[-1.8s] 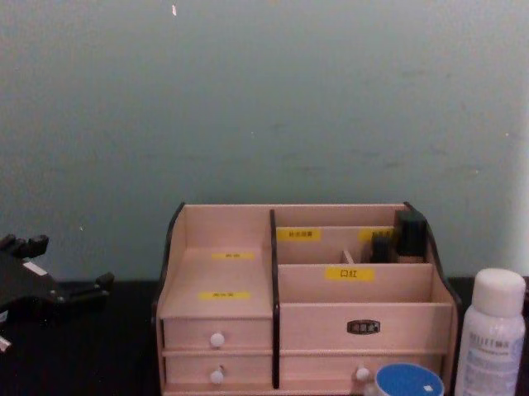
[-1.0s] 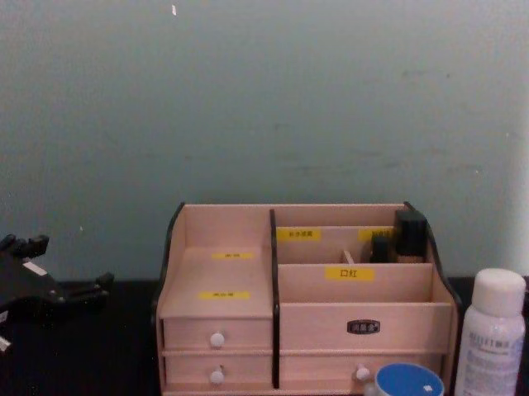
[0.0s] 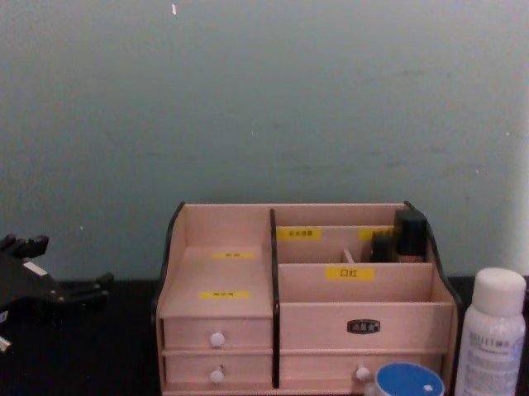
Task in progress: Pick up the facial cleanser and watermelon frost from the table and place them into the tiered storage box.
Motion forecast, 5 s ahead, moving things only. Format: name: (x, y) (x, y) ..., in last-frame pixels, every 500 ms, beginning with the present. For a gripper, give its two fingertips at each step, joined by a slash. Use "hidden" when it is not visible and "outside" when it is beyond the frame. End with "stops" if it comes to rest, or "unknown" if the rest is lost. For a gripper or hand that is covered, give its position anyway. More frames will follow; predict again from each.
white spray bottle: (490, 351) (490, 351) (490, 351) (490, 351) (490, 351) (490, 351) (490, 351) (489, 352) (492, 343) (500, 278) (457, 208)
robot's right gripper: (517, 284)/outside outside outside (523, 354)/outside (479, 354)/outside (457, 352)/(508, 321) (458, 352)/(506, 322) (467, 345)/(497, 326) (470, 340)/(500, 321) (490, 262)/(519, 247) (440, 184)/(470, 174)

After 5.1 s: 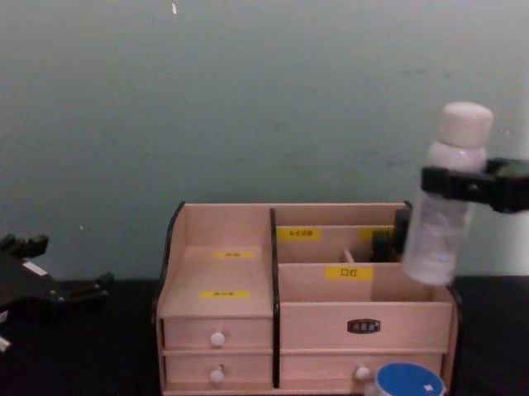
white spray bottle: (446, 194) (391, 171) (350, 175) (338, 185) (331, 196) (328, 216) (328, 235) (328, 243) stops
robot's right gripper: (428, 175)/(457, 165) (372, 151)/(402, 144) (331, 161)/(360, 155) (321, 167)/(350, 161) (313, 179)/(341, 173) (311, 198)/(338, 191) (311, 220)/(339, 212) (311, 231)/(339, 222) (308, 234)/(343, 223) (303, 236)/(350, 221) (320, 207)/(368, 192)

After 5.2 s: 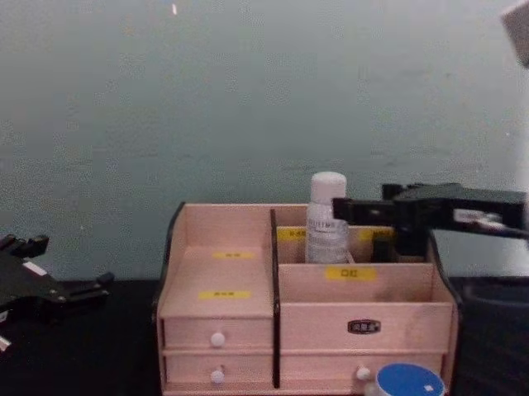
frosted jar with blue lid: (406, 394) (406, 394) (406, 394) (406, 394) (406, 394) (406, 394) (405, 394) (404, 394) (402, 385) (398, 341) (362, 260)
robot's right gripper: (339, 208)/(387, 191) (393, 300)/(438, 268) (407, 377)/(450, 334) outside/(441, 351) outside/(434, 359) outside/(428, 366) outside/(428, 367) outside/(421, 373) outside/(422, 369) (389, 331)/(418, 303) (351, 248)/(382, 225)

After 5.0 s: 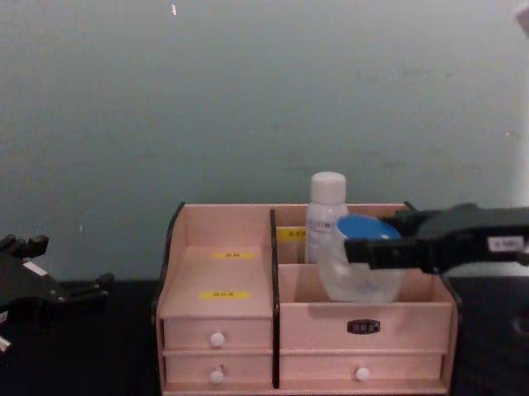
frosted jar with blue lid: (362, 260) (307, 226) (258, 214) (237, 217) (231, 235) (231, 243) (231, 245) stops
robot's right gripper: (351, 248)/(382, 225) (294, 214)/(326, 195) (247, 204)/(279, 186) (219, 204)/(251, 187) (217, 226)/(249, 209) (217, 235)/(249, 217) (218, 236)/(249, 219) (212, 240)/(256, 215) (214, 223)/(260, 200) (259, 154)/(308, 138) (372, 110)/(427, 98)

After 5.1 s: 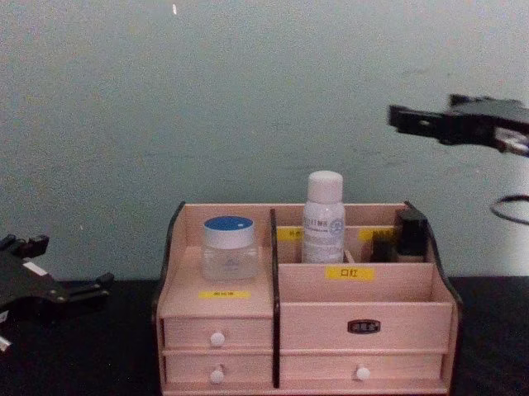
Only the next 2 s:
robot's right gripper: (398, 115)/(456, 103) (474, 169)/outside (470, 237)/outside (469, 243)/outside (469, 242)/outside

